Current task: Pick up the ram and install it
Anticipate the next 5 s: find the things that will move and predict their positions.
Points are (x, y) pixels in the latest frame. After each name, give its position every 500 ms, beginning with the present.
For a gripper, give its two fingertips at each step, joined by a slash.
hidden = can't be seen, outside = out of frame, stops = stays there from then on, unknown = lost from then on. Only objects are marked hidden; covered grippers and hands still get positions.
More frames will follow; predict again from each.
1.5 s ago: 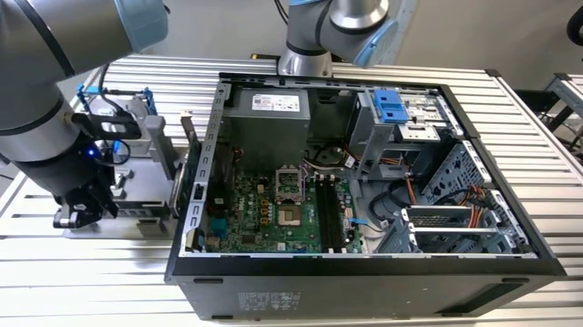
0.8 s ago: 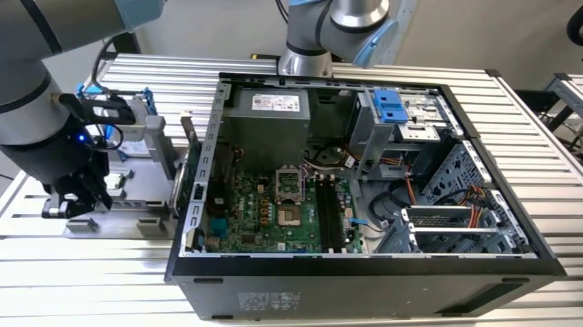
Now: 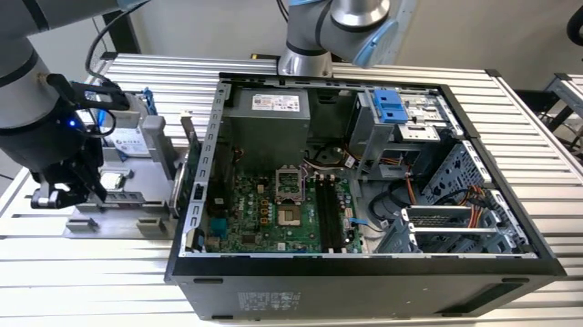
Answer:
RAM stick: (98, 198) (93, 192) (88, 185) (83, 179) (77, 172) (71, 165) (66, 158) (58, 149) (52, 143) (47, 136) (42, 129)
gripper: (97, 198)/(97, 198) (93, 192)/(93, 192) (88, 186)/(88, 186) (84, 179)/(84, 179) (79, 172)/(79, 172) (74, 165)/(74, 165) (68, 157)/(68, 157) (63, 150)/(63, 150) (58, 144)/(58, 144) (53, 136)/(53, 136) (48, 130)/(48, 130)

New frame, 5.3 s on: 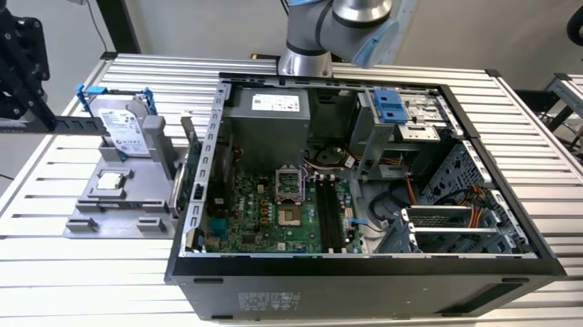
RAM stick: (39, 125) (36, 120) (32, 114) (30, 113) (31, 113) (38, 113) (47, 113) (58, 113) (69, 113) (80, 113) (91, 113)
gripper: (45, 126)/(45, 126) (41, 120)/(41, 120) (38, 115)/(38, 115) (37, 114)/(37, 114) (37, 114)/(37, 114) (43, 114)/(43, 114) (53, 114)/(53, 114) (66, 115)/(66, 115) (77, 115)/(77, 115) (87, 115)/(87, 115) (98, 115)/(98, 115)

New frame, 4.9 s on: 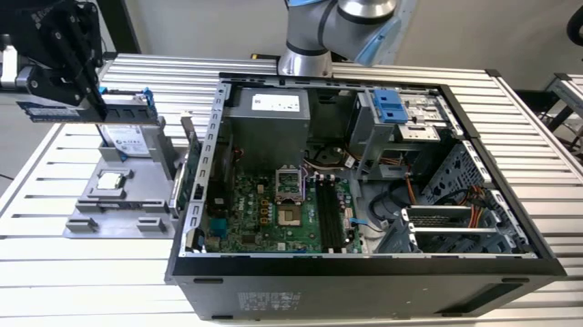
RAM stick: (88, 113) (101, 113) (113, 113) (125, 114) (137, 114) (149, 114) (161, 114) (173, 115) (186, 115) (198, 115) (211, 115)
gripper: (96, 115)/(96, 115) (107, 116)/(107, 116) (120, 116)/(120, 116) (132, 116)/(132, 116) (144, 116)/(144, 116) (156, 117)/(156, 117) (169, 117)/(169, 117) (181, 117)/(181, 117) (193, 117)/(193, 117) (205, 118)/(205, 118) (217, 118)/(217, 118)

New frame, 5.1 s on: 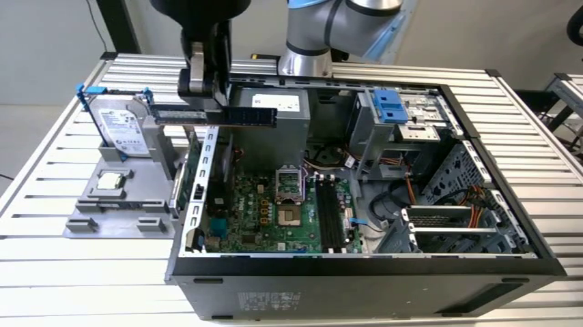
RAM stick: (213, 115) (226, 116) (238, 116) (250, 116) (264, 116) (279, 116) (295, 116) (314, 117) (332, 118) (346, 119) (357, 119)
gripper: (219, 118)/(219, 118) (231, 118)/(231, 118) (243, 118)/(243, 118) (255, 119)/(255, 119) (268, 119)/(268, 119) (282, 119)/(282, 119) (299, 120)/(299, 120) (316, 120)/(316, 120) (332, 120)/(332, 120) (347, 121)/(347, 121) (360, 121)/(360, 121)

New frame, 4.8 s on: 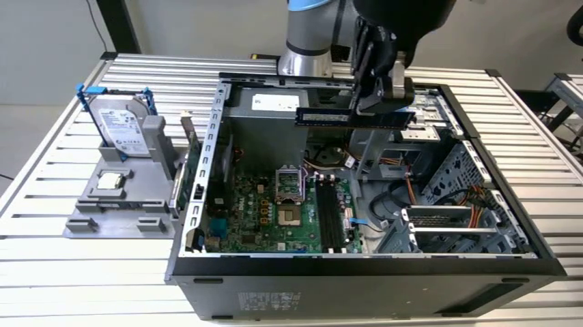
RAM stick: (355, 119) (358, 119) (362, 119) (365, 120) (367, 120) (368, 120) (368, 120) stops
gripper: (355, 121)/(355, 121) (366, 121)/(366, 121) (368, 121)/(368, 121) stops

